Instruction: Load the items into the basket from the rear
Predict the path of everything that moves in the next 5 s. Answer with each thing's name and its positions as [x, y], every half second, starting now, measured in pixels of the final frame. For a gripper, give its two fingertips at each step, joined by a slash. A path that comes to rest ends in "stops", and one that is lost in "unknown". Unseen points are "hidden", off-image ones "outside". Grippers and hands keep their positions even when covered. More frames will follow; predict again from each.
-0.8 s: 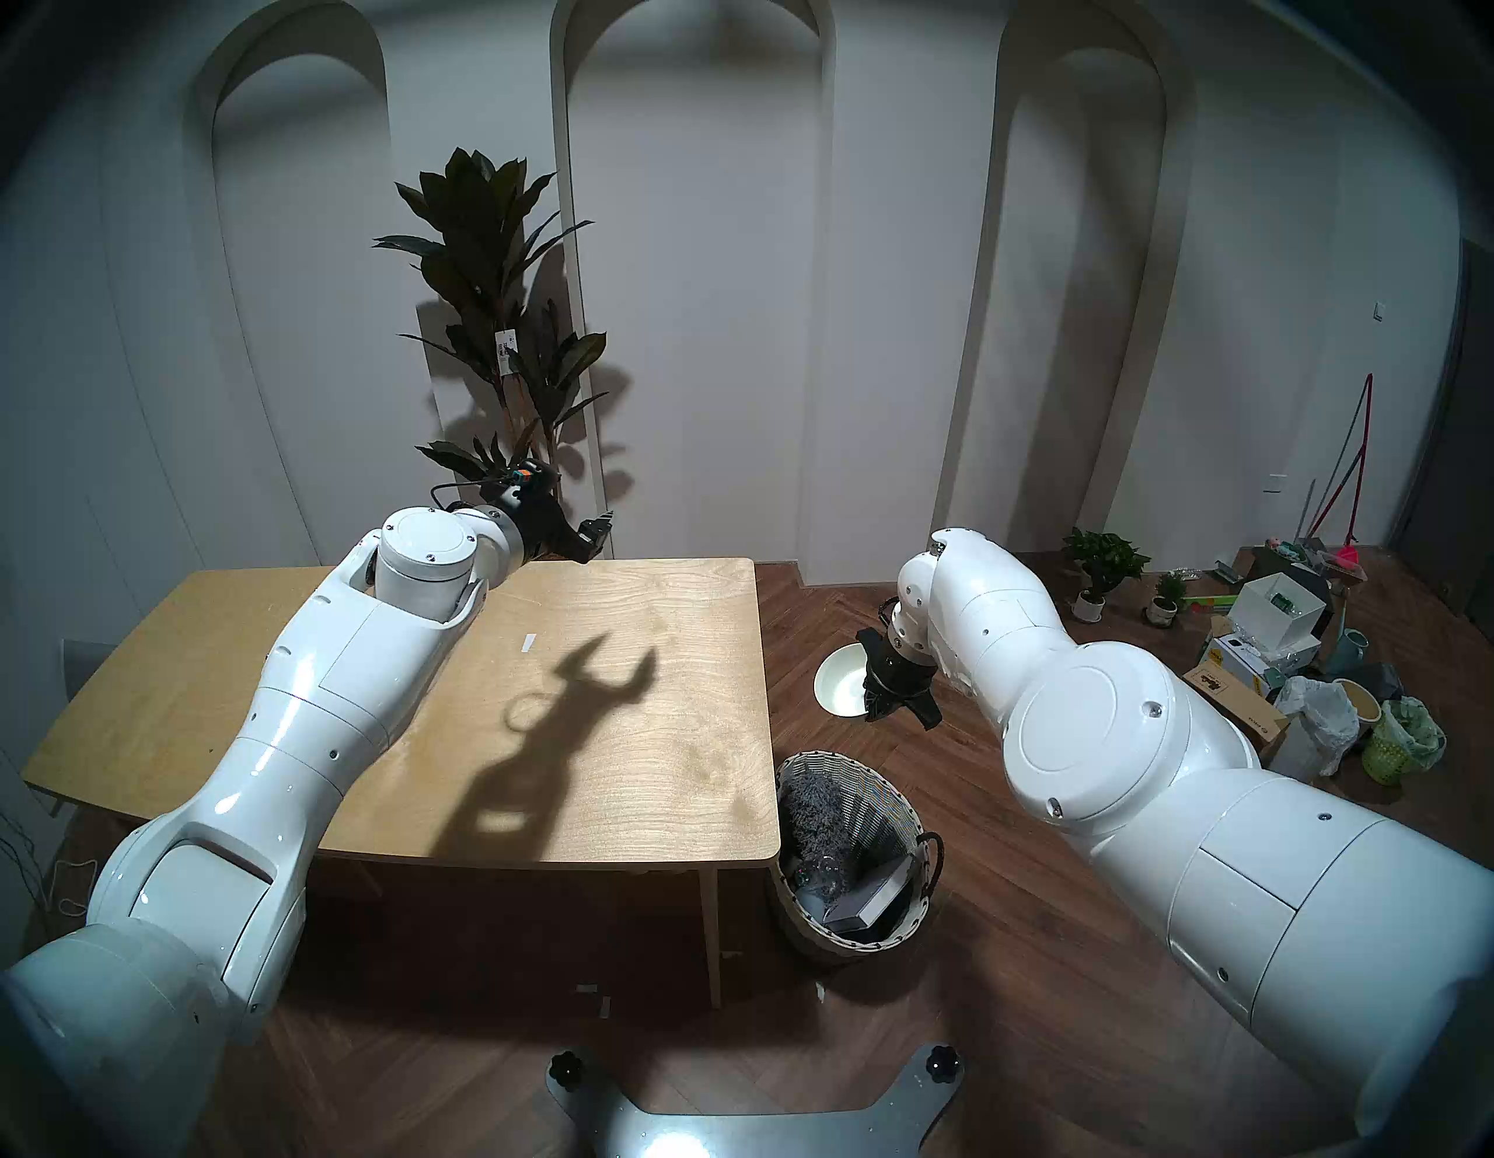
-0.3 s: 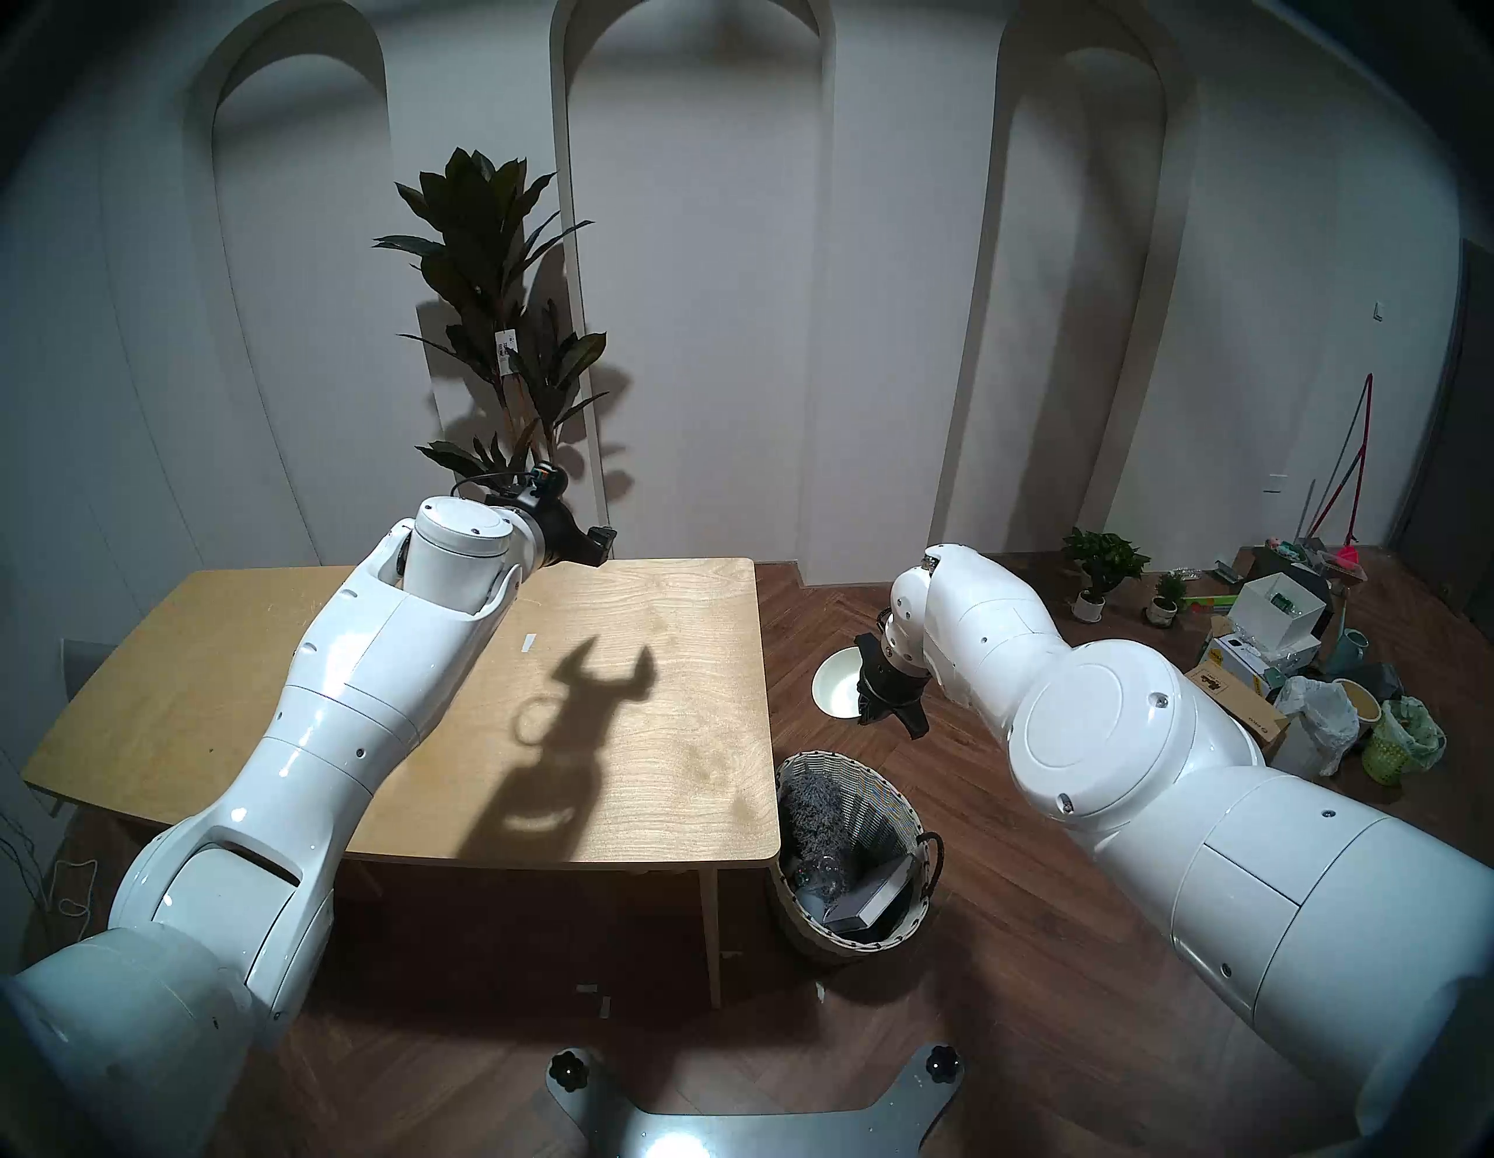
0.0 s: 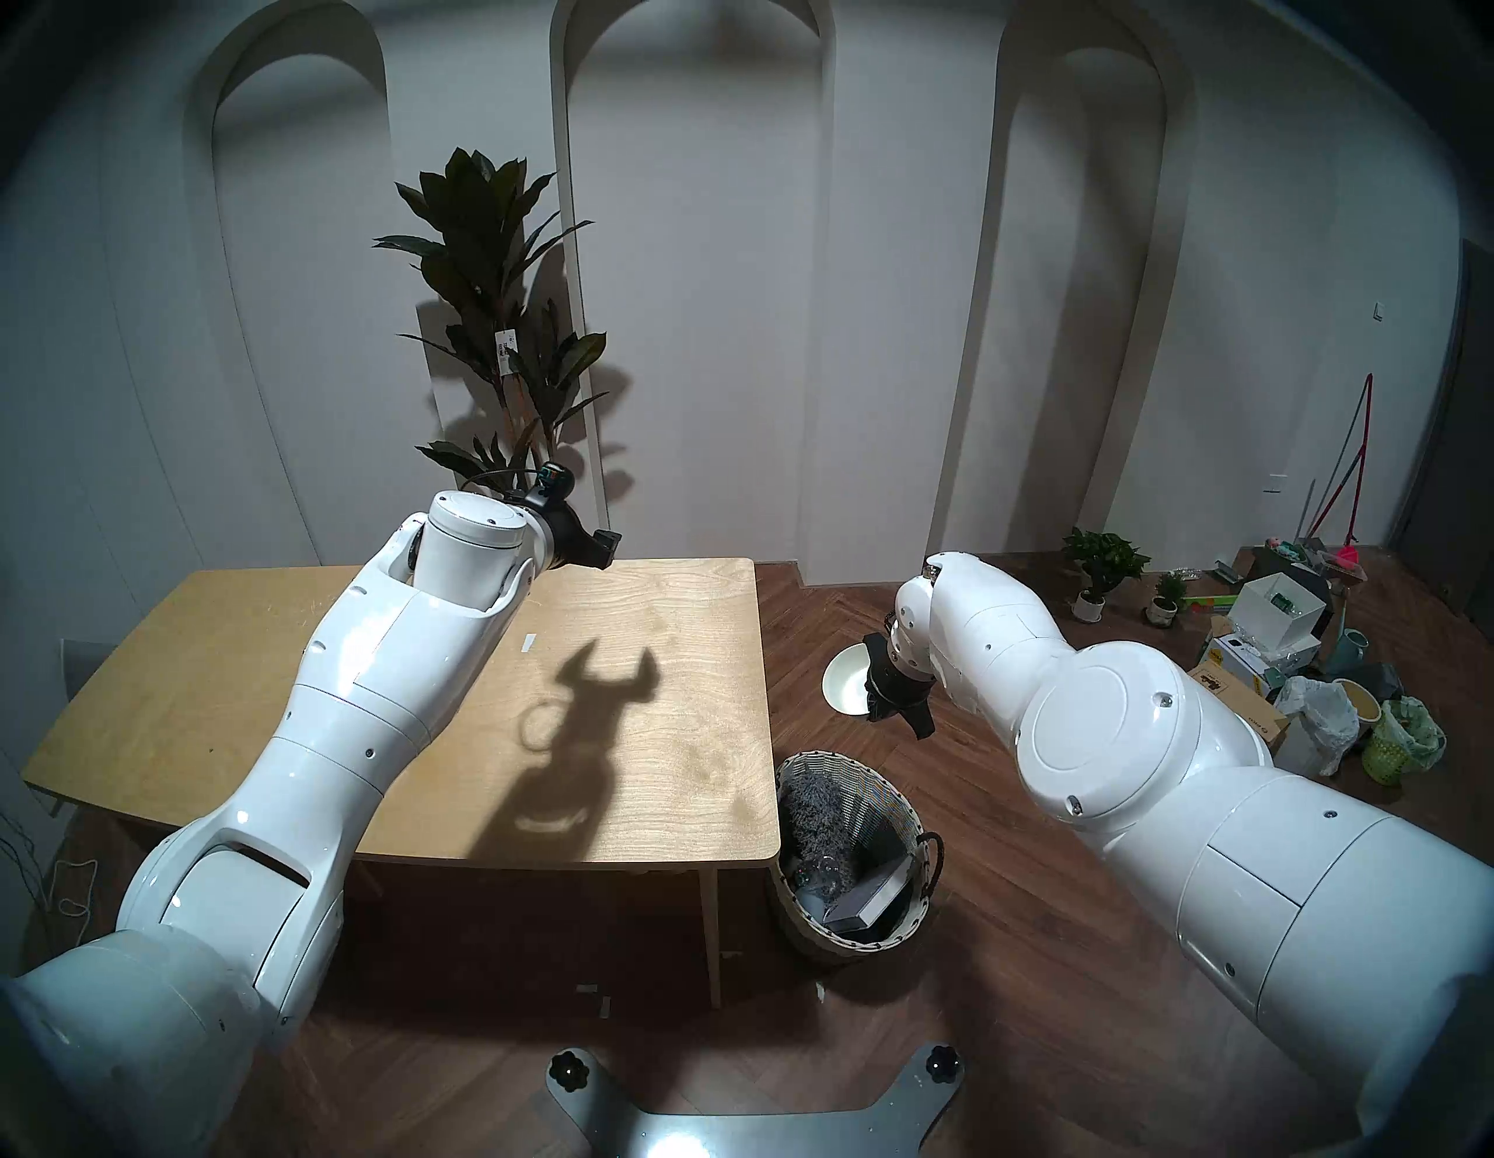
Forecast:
white bowl: [857, 679] [870, 688] [868, 753] [854, 846] stops
robot's right gripper: [865, 717]/[864, 716] [879, 725]/[877, 723] [888, 731]/[888, 729] [905, 763]/[883, 713] [884, 734]/[861, 683] [882, 669]/[846, 622] [869, 652]/[826, 614] [868, 640]/[822, 608] [852, 604]/[803, 578] [845, 605]/[795, 587] [841, 571]/[789, 559]

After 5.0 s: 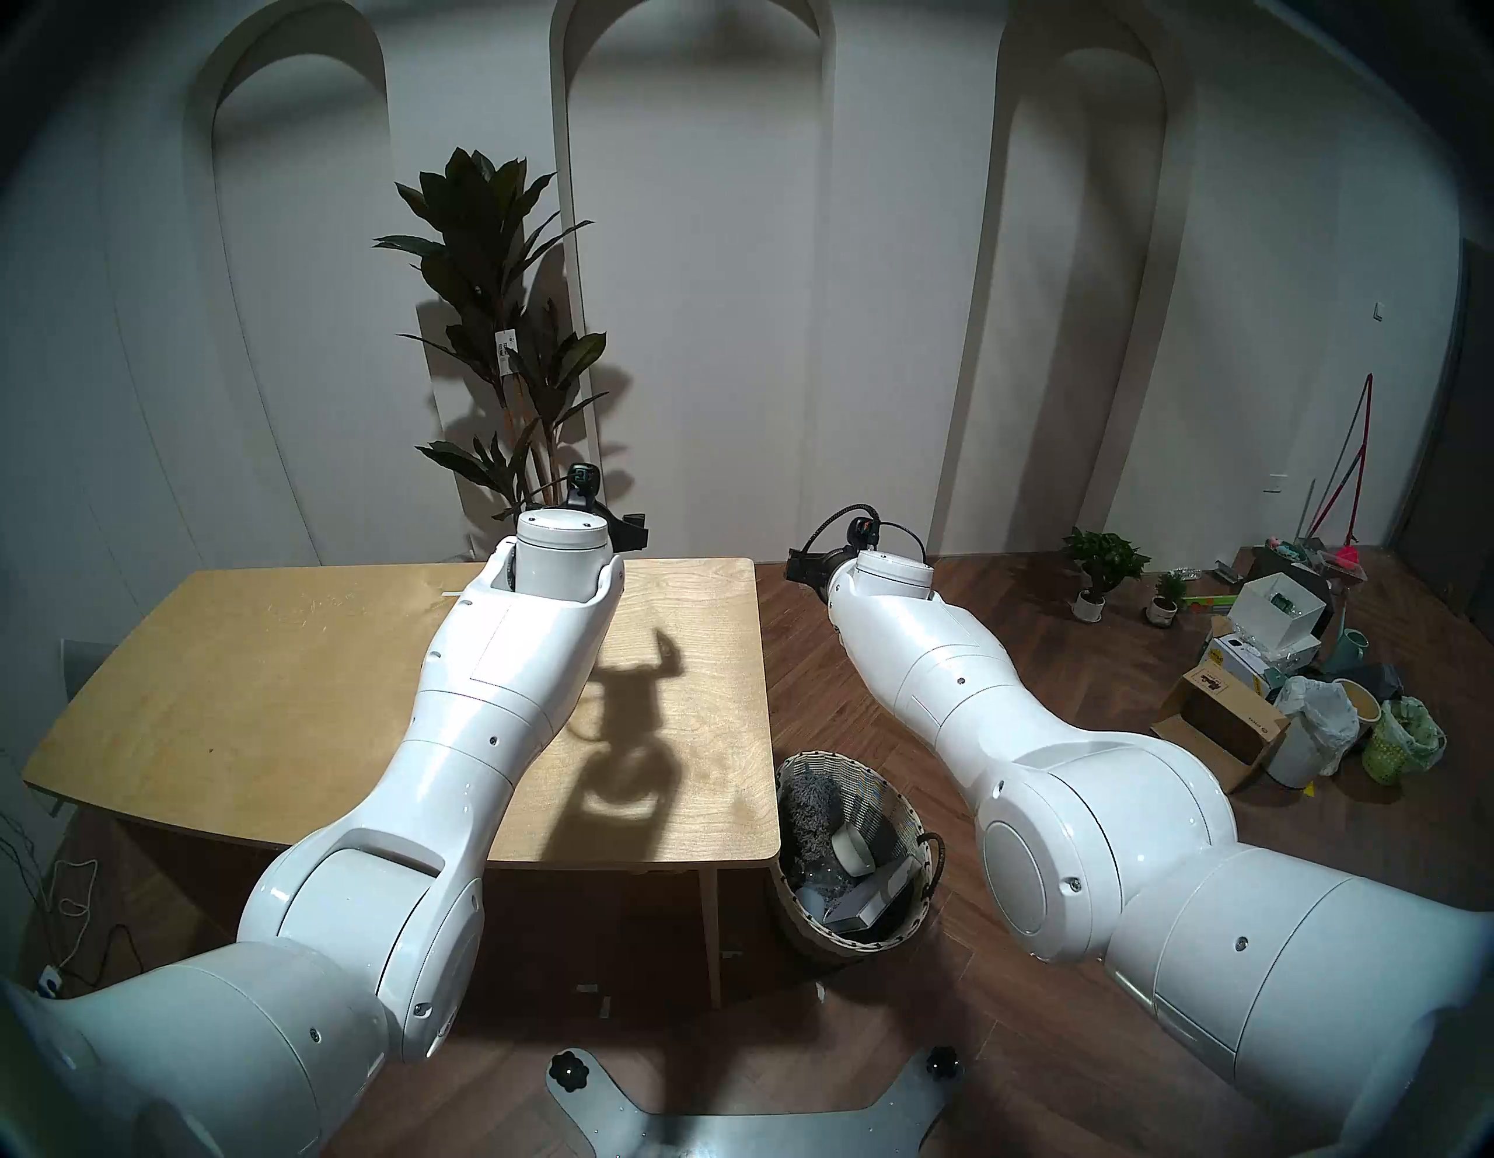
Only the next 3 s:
robot's right gripper: [841, 571]/[789, 559] [830, 536]/[778, 533] [823, 527]/[772, 533] [834, 517]/[779, 521] [838, 533]/[783, 534] [830, 527]/[775, 529] [823, 525]/[768, 530]

